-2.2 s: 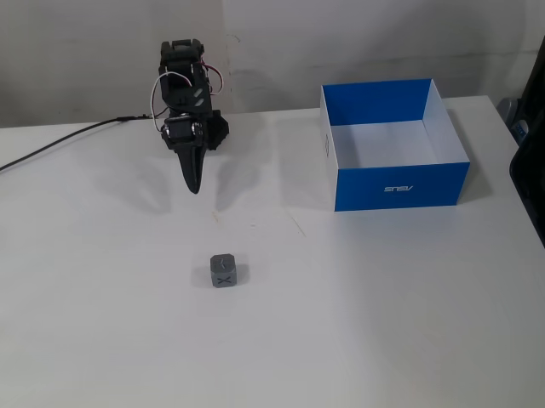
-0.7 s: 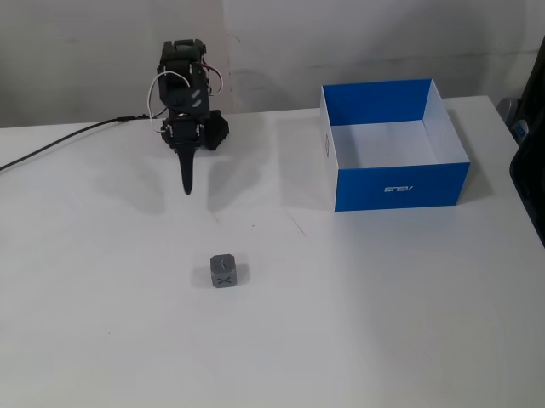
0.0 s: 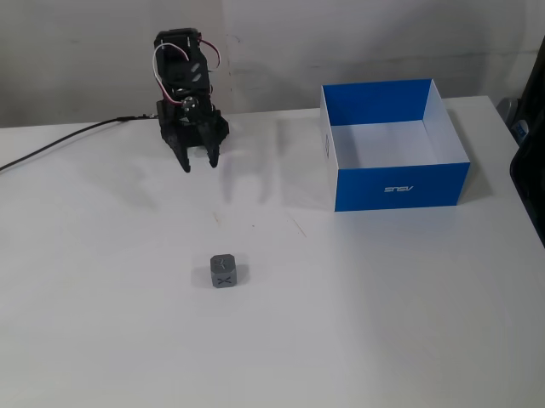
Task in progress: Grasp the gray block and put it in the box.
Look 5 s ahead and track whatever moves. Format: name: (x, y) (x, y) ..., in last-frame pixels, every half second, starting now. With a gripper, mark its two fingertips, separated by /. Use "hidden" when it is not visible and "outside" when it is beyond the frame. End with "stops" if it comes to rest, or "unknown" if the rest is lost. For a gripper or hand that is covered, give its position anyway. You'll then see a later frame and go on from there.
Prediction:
gray block: (223, 270) (223, 270) (223, 270) (223, 270) (223, 270) (223, 270) (223, 270) (220, 273) (214, 276) (205, 268) (195, 256)
black gripper: (187, 172)/(215, 167) (167, 185)/(209, 182) (169, 201)/(215, 195) (171, 216)/(221, 208) (172, 230)/(223, 220) (183, 243)/(233, 230) (194, 256)/(244, 241) (197, 269)/(240, 255) (200, 281)/(229, 269) (194, 270)/(220, 266) (186, 253)/(211, 259)

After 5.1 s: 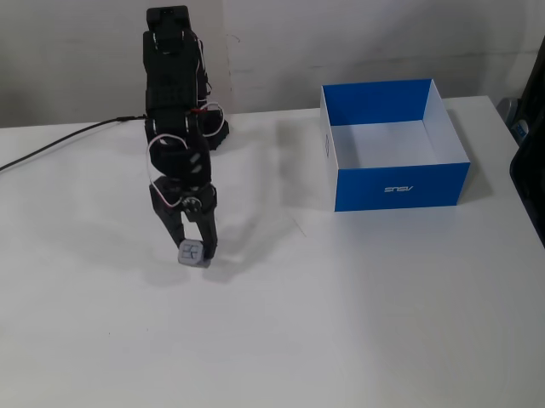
gray block: (193, 253) (227, 214) (284, 156) (312, 126) (340, 97) (368, 77) (393, 97) (412, 134) (421, 138) stops
black gripper: (184, 250)/(209, 258) (218, 208)/(241, 224) (272, 151)/(297, 161) (300, 126)/(325, 128) (328, 100)/(354, 96) (356, 83)/(381, 73) (379, 91)/(404, 81) (383, 84)/(408, 75) (371, 100)/(379, 98) (324, 119)/(331, 118) (277, 138)/(282, 137)

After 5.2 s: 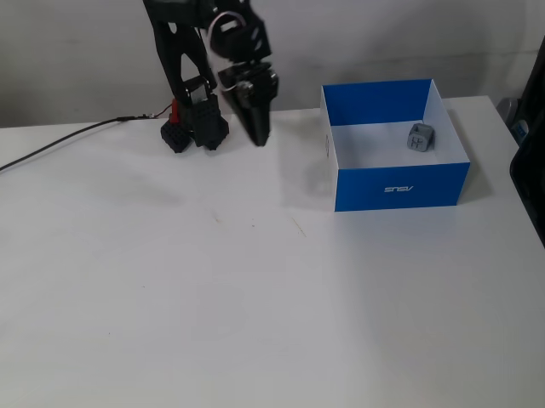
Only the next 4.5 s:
black gripper: (258, 145)/(263, 145) (224, 175)/(228, 174) (209, 194)/(212, 194) (193, 202)/(196, 202) (192, 203)/(194, 203) (191, 195)/(194, 195) (189, 194)/(191, 194) (186, 194)/(188, 194) (181, 194)/(184, 194) (181, 194)/(184, 194)

